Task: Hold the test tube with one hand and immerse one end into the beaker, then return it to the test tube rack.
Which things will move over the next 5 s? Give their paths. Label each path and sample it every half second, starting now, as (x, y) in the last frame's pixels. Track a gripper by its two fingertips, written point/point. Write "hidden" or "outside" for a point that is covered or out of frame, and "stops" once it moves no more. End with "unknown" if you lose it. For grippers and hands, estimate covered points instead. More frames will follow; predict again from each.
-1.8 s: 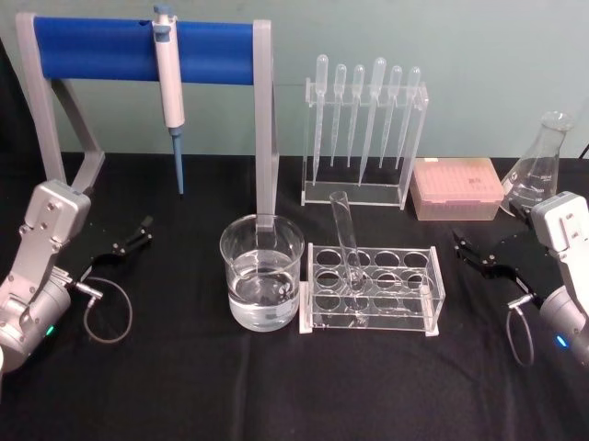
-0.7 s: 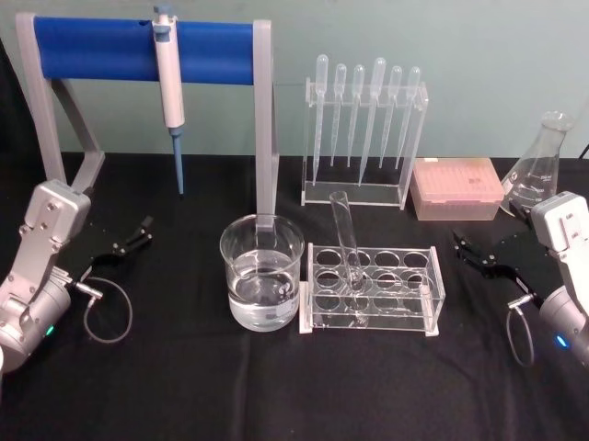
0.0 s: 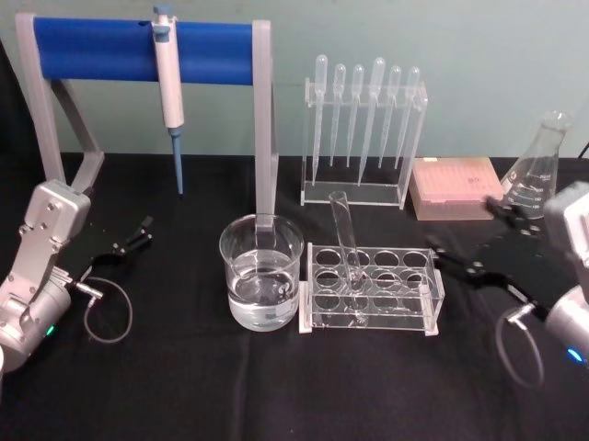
glass test tube: (350, 259) (350, 259) (350, 259) (351, 253) (352, 247) (361, 214) (365, 202) stops
robot's right gripper: (427, 244)/(479, 207) (345, 251)/(386, 212) (317, 252)/(352, 213) (322, 243)/(341, 221) (336, 219)/(345, 210) (353, 172)/(364, 162) stops

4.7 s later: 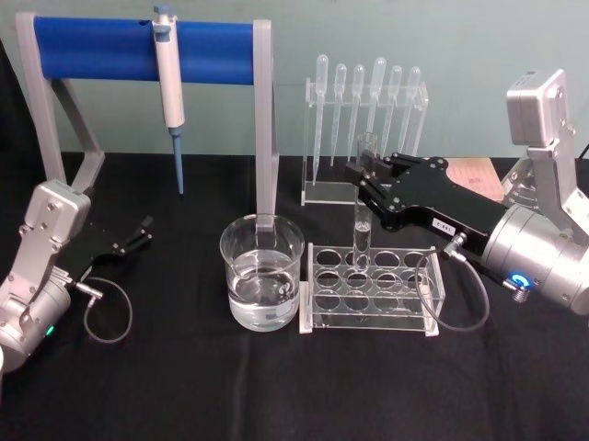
glass test tube: (364, 204) (364, 204) (364, 204) (364, 204) (354, 191) (311, 171) (264, 193) (261, 234) (263, 241) stops
robot's right gripper: (352, 174)/(362, 165) (352, 174)/(362, 165) (352, 174)/(362, 165) (352, 174)/(362, 165) (350, 170)/(360, 160) (292, 122)/(303, 112) (245, 164)/(255, 154) (248, 217)/(257, 207) stops

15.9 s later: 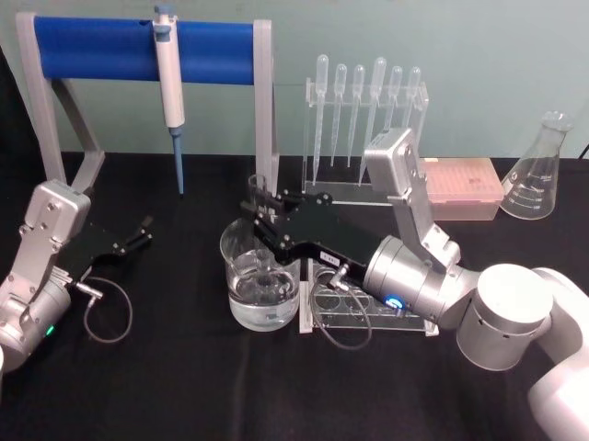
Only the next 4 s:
glass test tube: (261, 238) (264, 177) (335, 157) (366, 223) (362, 240) (357, 254) (351, 261) stops
robot's right gripper: (247, 211)/(257, 201) (247, 150)/(258, 139) (321, 128)/(334, 116) (358, 197)/(369, 188) (353, 214)/(364, 205) (344, 229)/(355, 220) (356, 250)/(384, 226) (448, 244)/(501, 222) (461, 254)/(518, 237)

